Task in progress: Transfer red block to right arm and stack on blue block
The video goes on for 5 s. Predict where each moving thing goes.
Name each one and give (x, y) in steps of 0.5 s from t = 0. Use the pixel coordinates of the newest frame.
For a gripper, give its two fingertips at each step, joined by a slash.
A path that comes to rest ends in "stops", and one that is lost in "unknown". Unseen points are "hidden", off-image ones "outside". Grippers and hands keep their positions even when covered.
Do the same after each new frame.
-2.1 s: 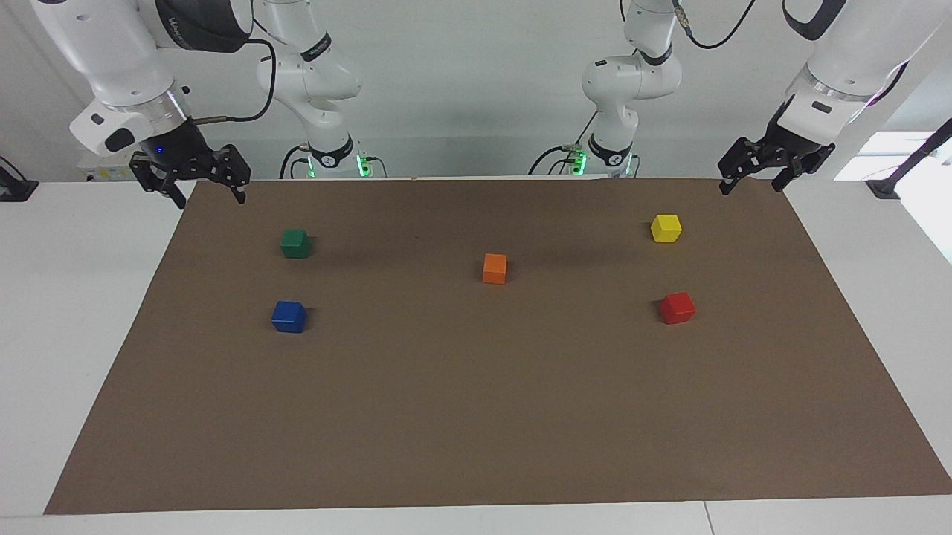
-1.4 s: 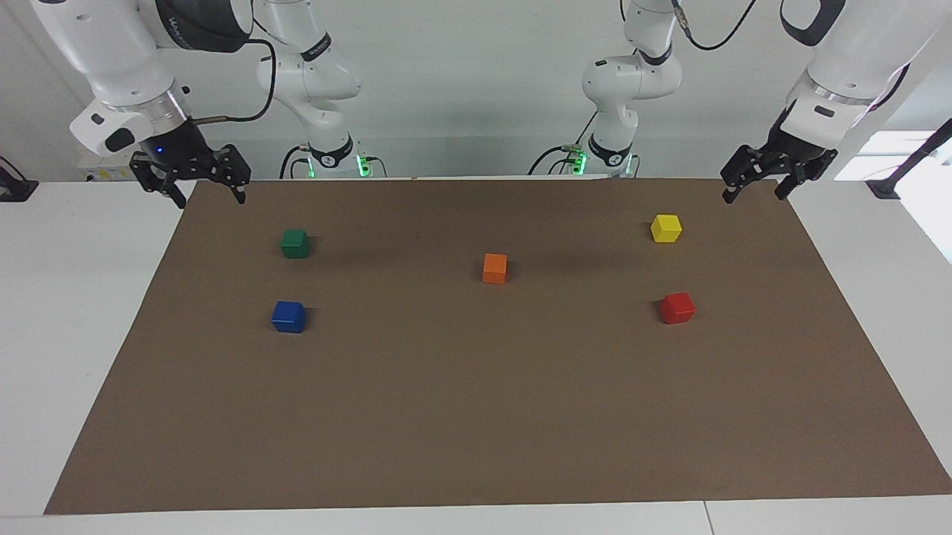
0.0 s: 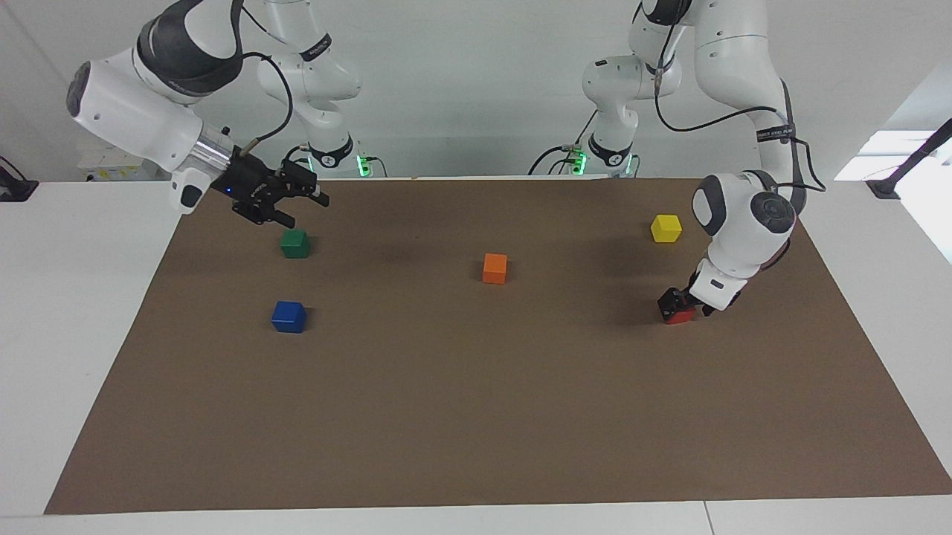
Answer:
red block: (677, 308) (681, 303) (659, 250) (614, 185) (549, 156) (502, 163) (494, 164) (492, 167) (492, 169) stops
robot's left gripper: (666, 318)/(704, 314) (670, 315)/(690, 310) (660, 264)/(674, 249) (616, 201)/(618, 180) (549, 174)/(545, 151) (505, 182)/(500, 160) (501, 181)/(496, 160) (496, 184)/(491, 163) (497, 186)/(492, 166) (500, 187)/(493, 161) (517, 186)/(507, 152)
robot's right gripper: (295, 224)/(327, 203) (357, 249)/(371, 222) (409, 232)/(404, 200) (440, 211)/(415, 179) (474, 198)/(440, 169) (501, 189)/(464, 164) (502, 189)/(464, 163) (512, 184)/(475, 159) (510, 178)/(486, 161) stops

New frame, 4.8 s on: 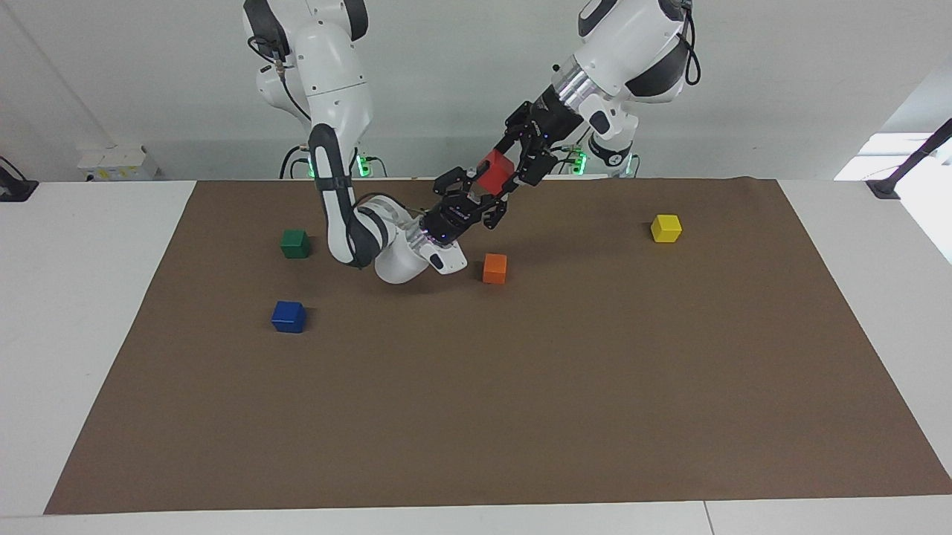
red block: (495, 172) (497, 176) (486, 152) (460, 134) (393, 172) (320, 208) (285, 261) (280, 287) (280, 301) stops
robot's left gripper: (506, 187)/(497, 154) (594, 191)/(580, 159) (693, 209)/(690, 185) (741, 183)/(773, 164) (763, 187)/(807, 171) (754, 188)/(800, 173) (733, 191)/(783, 186) (728, 189)/(777, 185) (724, 202)/(772, 198) stops
robot's right gripper: (512, 181)/(490, 164) (513, 184)/(492, 167) (505, 178)/(493, 154) (481, 139)/(483, 110) (389, 193)/(408, 174) (309, 222)/(337, 217) (274, 272)/(301, 272) (268, 296)/(293, 299) (270, 311)/(295, 314) (263, 315)/(288, 318) (260, 315)/(284, 318)

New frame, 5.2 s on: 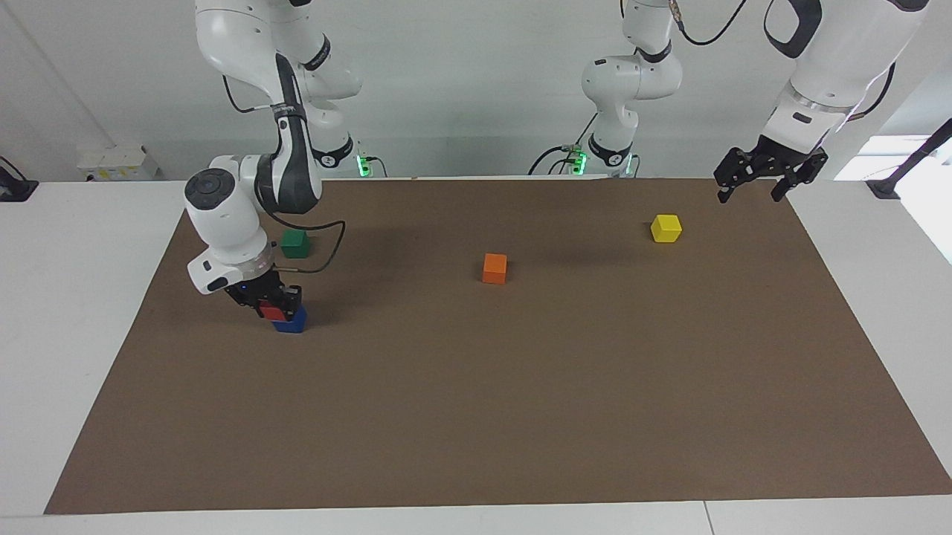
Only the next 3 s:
robot's right gripper: (264, 315)/(288, 318) (264, 314)/(294, 317) (249, 301)/(293, 304) (222, 260)/(273, 257) (208, 205)/(262, 202) (193, 197)/(248, 195) (197, 193)/(251, 191)

